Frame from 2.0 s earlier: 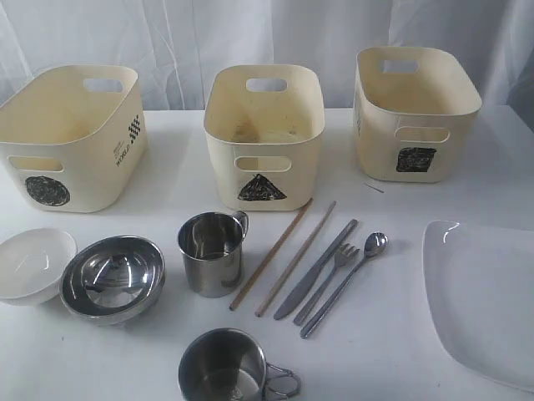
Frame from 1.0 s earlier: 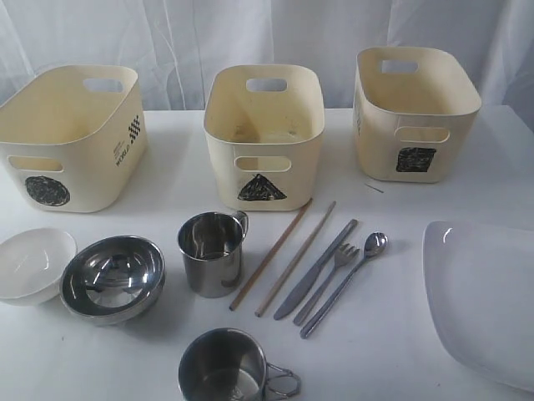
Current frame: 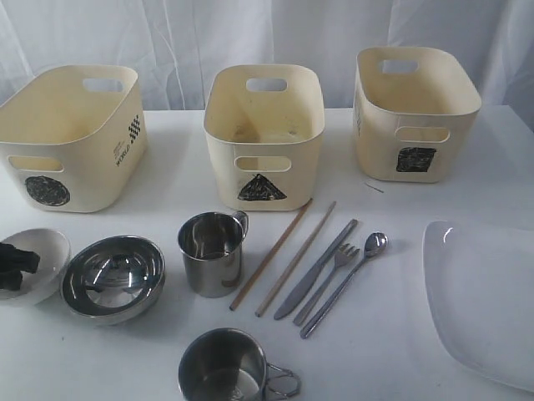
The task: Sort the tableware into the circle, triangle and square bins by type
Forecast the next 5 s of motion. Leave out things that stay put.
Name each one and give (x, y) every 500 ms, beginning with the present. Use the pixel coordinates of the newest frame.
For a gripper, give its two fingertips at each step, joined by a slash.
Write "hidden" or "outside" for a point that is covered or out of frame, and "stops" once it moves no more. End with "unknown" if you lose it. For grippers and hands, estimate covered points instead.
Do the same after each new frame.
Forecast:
small white bowl: (28, 267) (19, 208) (14, 101) (41, 95) (57, 140) (62, 149) (62, 149) (60, 149) (60, 149) hidden (60, 149)
steel bowl: (113, 280) (113, 280) (113, 280) (113, 280) (113, 280) (113, 280) (113, 280) (113, 280) (116, 279) (106, 155) (48, 55)
robot's left gripper: (2, 227)/(42, 226) outside/(4, 209) outside (37, 52)/(46, 52) (46, 59)/(66, 56) outside (25, 173)/(67, 172) (43, 216)/(91, 214) (94, 231)/(118, 232) (72, 81)/(89, 83) outside

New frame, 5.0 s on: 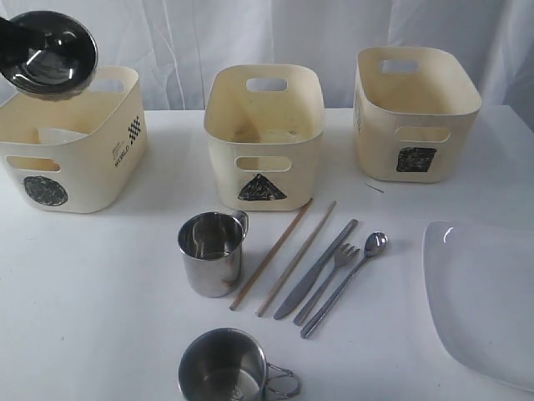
small white bowl: (60, 149) (60, 149) (60, 149) hidden hidden hidden (58, 149) (55, 149) (52, 149) hidden (43, 154)
steel bowl: (48, 55) (68, 98) (85, 132) (85, 132) (85, 132) (84, 132) (78, 133) (81, 132) (87, 130) stops
steel mug with flat handle: (213, 253) (213, 253) (213, 253) (213, 253) (213, 253) (202, 236) (149, 149) (116, 133) (88, 135) stops
robot's left gripper: outside (58, 52)/(71, 51) (47, 37)/(74, 34) (114, 97)/(145, 99) (174, 141)/(213, 151) (186, 171)/(222, 180) (160, 105)/(168, 108) outside (53, 35)/(86, 34) (43, 46)/(78, 42) (151, 206)/(183, 222)

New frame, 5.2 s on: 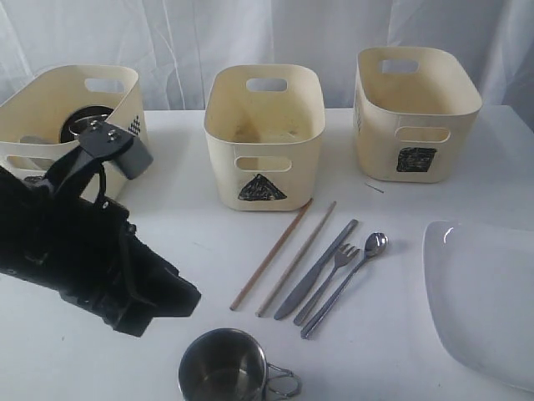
steel mug with flat handle: (90, 138) (90, 138) (90, 138) (90, 138) (90, 138) (85, 131) (79, 124) stops
steel mug with wire handle: (228, 372) (228, 372) (228, 372) (223, 346) (210, 282) (135, 187) (60, 92) (44, 100) stops
robot's left gripper: (180, 219)/(212, 240) (201, 243)/(242, 271) (207, 263)/(245, 292) (216, 285)/(240, 301) (226, 190)/(233, 197) outside (46, 26)/(54, 26) (21, 34)/(57, 31) outside outside outside

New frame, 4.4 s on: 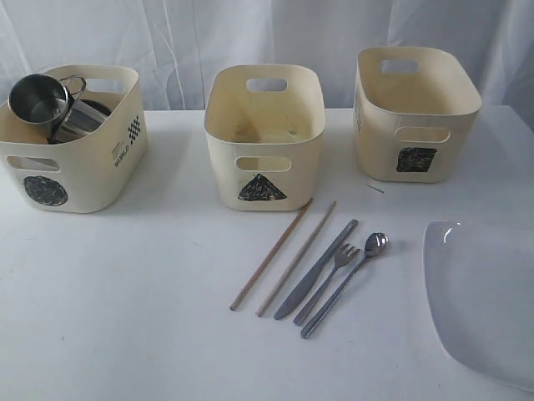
robot's right gripper: outside outside outside outside outside outside outside outside (326, 186)/(383, 196) (251, 223)/(298, 237) (256, 234)/(298, 246)

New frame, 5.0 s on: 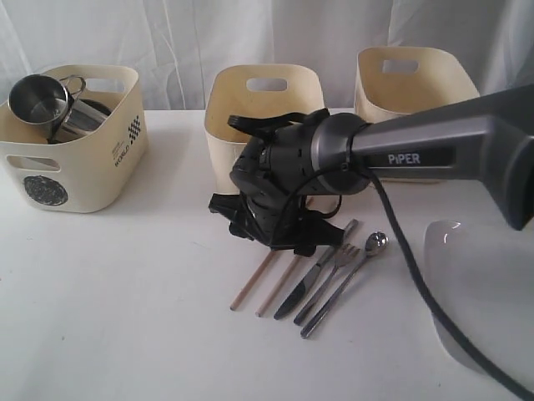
wooden chopstick: (272, 254) (275, 255) (280, 263) (273, 261) (270, 217) (291, 163) (278, 63) (237, 144) (244, 144) stops
cream bin with triangle mark: (264, 136) (264, 136) (262, 136) (251, 131) (239, 126) stops
robot's right gripper: (256, 234)/(298, 246) (250, 239)/(291, 250) (284, 256)/(288, 257) (270, 252)/(274, 253) (271, 196)/(275, 197) (281, 134)/(285, 135) (276, 53)/(280, 55) (247, 60)/(261, 68) (295, 123)/(314, 127) (285, 212)/(316, 218) (289, 232)/(317, 241)

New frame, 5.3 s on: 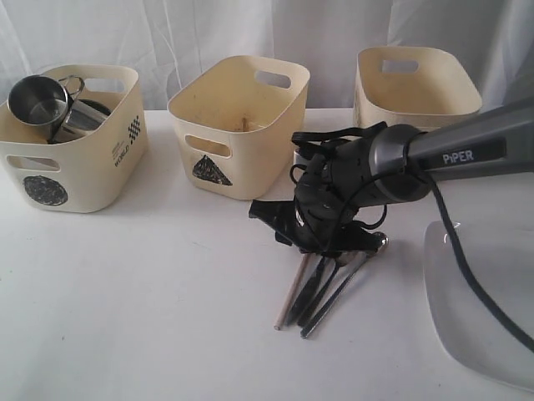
wooden chopstick: (303, 266) (287, 255) (279, 196) (273, 128) (266, 85) (259, 111) (254, 130) stops
steel table knife: (319, 272) (319, 272) (319, 272) (319, 272) (319, 272) (319, 272) (318, 272) (318, 272) (315, 272) (309, 272) (307, 272)
robot's right gripper: (290, 239)/(319, 248) (299, 238)/(303, 239) (293, 108)/(297, 110) (288, 30)/(291, 33) (269, 54)/(291, 65) (296, 193)/(330, 202) (305, 218)/(339, 229) (313, 222)/(345, 232) (306, 235)/(339, 241) (287, 250)/(321, 254) (299, 257)/(326, 262)

